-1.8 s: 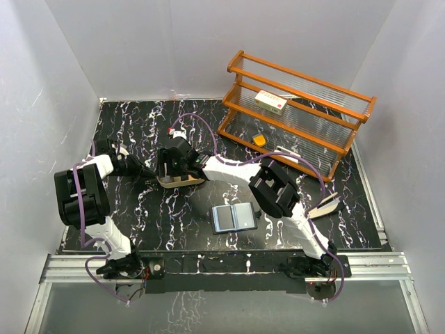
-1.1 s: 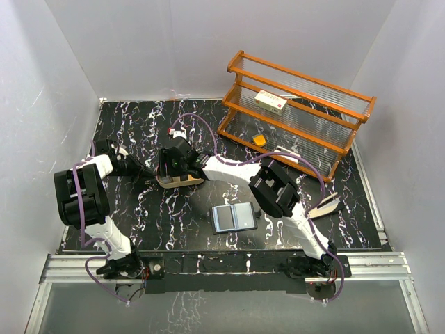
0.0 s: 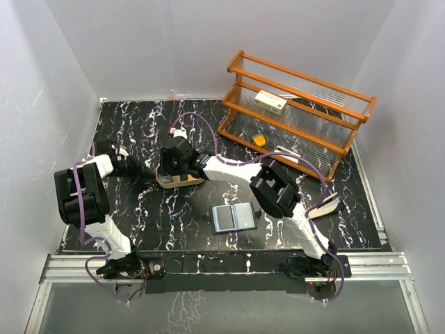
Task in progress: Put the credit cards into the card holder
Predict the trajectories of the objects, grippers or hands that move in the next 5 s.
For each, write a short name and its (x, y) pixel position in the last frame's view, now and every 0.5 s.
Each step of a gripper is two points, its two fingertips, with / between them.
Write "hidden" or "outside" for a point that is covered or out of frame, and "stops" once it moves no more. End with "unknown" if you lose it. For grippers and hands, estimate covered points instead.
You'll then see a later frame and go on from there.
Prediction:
black credit card: hidden (169, 171) (174, 168) (184, 163) (187, 154) (186, 153) (194, 166) (208, 185) (222, 207) (223, 216) (222, 218)
robot's left gripper: (155, 177)/(156, 175) (155, 177)/(156, 175) (151, 179)/(154, 174) (148, 162)/(153, 154) (175, 155)/(176, 148) (182, 150)/(182, 149) (185, 158)/(186, 158) (205, 178)/(206, 178) (221, 205)/(222, 204) (220, 210)/(220, 210) (219, 213)/(220, 212)
robot's right gripper: (159, 172)/(169, 171) (165, 170)/(169, 169) (173, 168)/(174, 168) (184, 161)/(186, 161) (191, 151)/(193, 152) (189, 153)/(191, 153) (206, 163)/(221, 165) (238, 189)/(252, 189) (252, 208)/(265, 207) (249, 213)/(256, 213) (246, 215)/(252, 215)

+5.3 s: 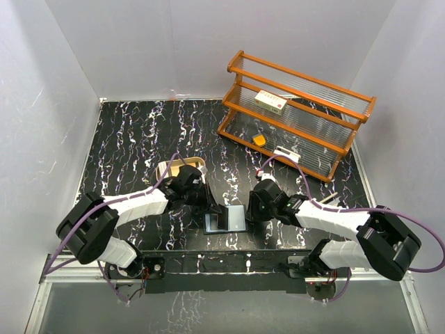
robot's left gripper: (220, 212)/(221, 211) (220, 213)/(221, 213) (219, 214)/(220, 214) (220, 211)/(220, 211) (217, 212)/(223, 210) (213, 209)/(224, 206) (215, 214)/(226, 210) (223, 215)/(231, 212) (215, 210)/(227, 207) (218, 214)/(231, 211) (224, 217)/(235, 214)

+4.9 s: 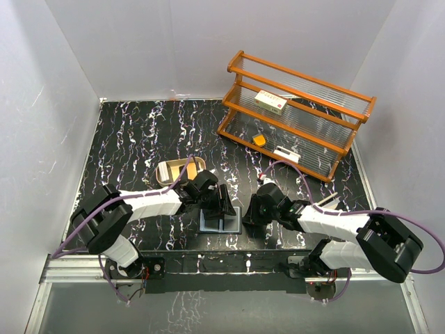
robot's left gripper: (224, 217)/(235, 214) (216, 211)/(230, 208) (194, 206)/(206, 202) (199, 214)/(209, 209) (200, 212)/(209, 208) (199, 214)/(209, 209) (200, 216)/(211, 210) (204, 214)/(214, 208) (201, 217)/(212, 211) (202, 217)/(213, 212) (205, 216)/(214, 211)
robot's right gripper: (243, 220)/(246, 220) (249, 213)/(261, 213) (241, 210)/(249, 211) (230, 214)/(236, 215) (224, 214)/(228, 214) (219, 217)/(223, 218) stops

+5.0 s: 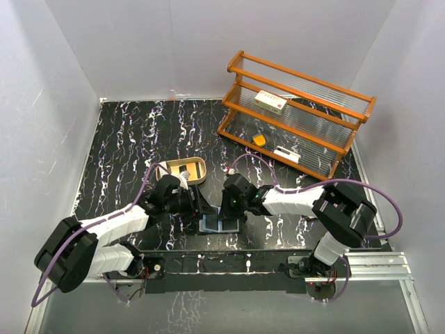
robot's left gripper: (206, 216)/(215, 211) (204, 214)/(215, 209) (201, 211)/(213, 206) (201, 214)/(213, 210) (201, 216)/(213, 211) (206, 216)/(217, 212) (215, 216)/(221, 214) (221, 217)/(228, 212) (228, 212)/(236, 208) (229, 198)/(240, 195) (188, 178)/(203, 175)
robot's right gripper: (218, 218)/(220, 218) (218, 218)/(220, 218) (218, 218)/(220, 218) (218, 218)/(220, 218) (218, 218)/(220, 218) (218, 218)/(220, 218) (218, 218)/(220, 218) (220, 214)/(224, 214) (233, 211)/(239, 211) (236, 208)/(246, 208) (227, 205)/(238, 205)

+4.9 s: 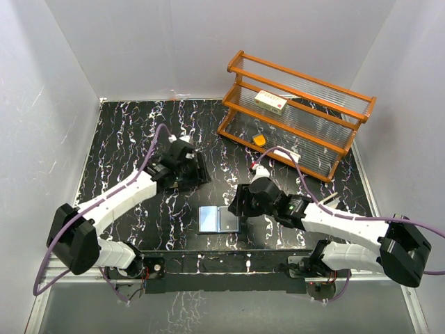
robot's left gripper: (196, 183)/(210, 179) (158, 173)/(167, 169) (146, 179)/(149, 174) (150, 180)/(153, 175) (154, 181)/(157, 176) (155, 182)/(158, 177) (156, 182)/(158, 177) (155, 182)/(158, 177) (155, 182)/(158, 177) (155, 183)/(158, 177) (144, 171)/(149, 163)
robot's right gripper: (229, 208)/(240, 207) (201, 187)/(216, 186) (168, 173)/(186, 172) (159, 172)/(176, 171) (157, 172)/(174, 172) (157, 172)/(172, 172) (158, 171)/(170, 172) (160, 171)/(167, 172) (161, 170)/(166, 170) (165, 168)/(167, 168) (168, 168)/(169, 168)

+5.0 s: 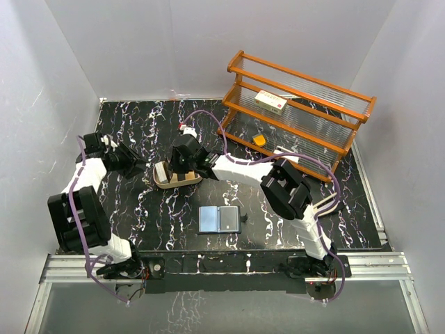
black credit card: (169, 170) (170, 171) (190, 175) (215, 199) (222, 213) (221, 215) (221, 217) stops
robot's left gripper: (143, 170)/(148, 162) (147, 171)/(153, 163) (170, 180)/(177, 176) (190, 201)/(196, 198) (197, 216)/(199, 215) (197, 222)/(199, 221) stops
robot's right gripper: (168, 169)/(170, 169) (170, 169)/(172, 169) (192, 174)/(194, 174) (216, 197)/(218, 197) (224, 210)/(226, 210) (223, 213)/(224, 214) (225, 215)/(227, 215) (227, 216)/(229, 216) (226, 216)/(228, 216) (226, 212)/(227, 213) (228, 217)/(229, 217)

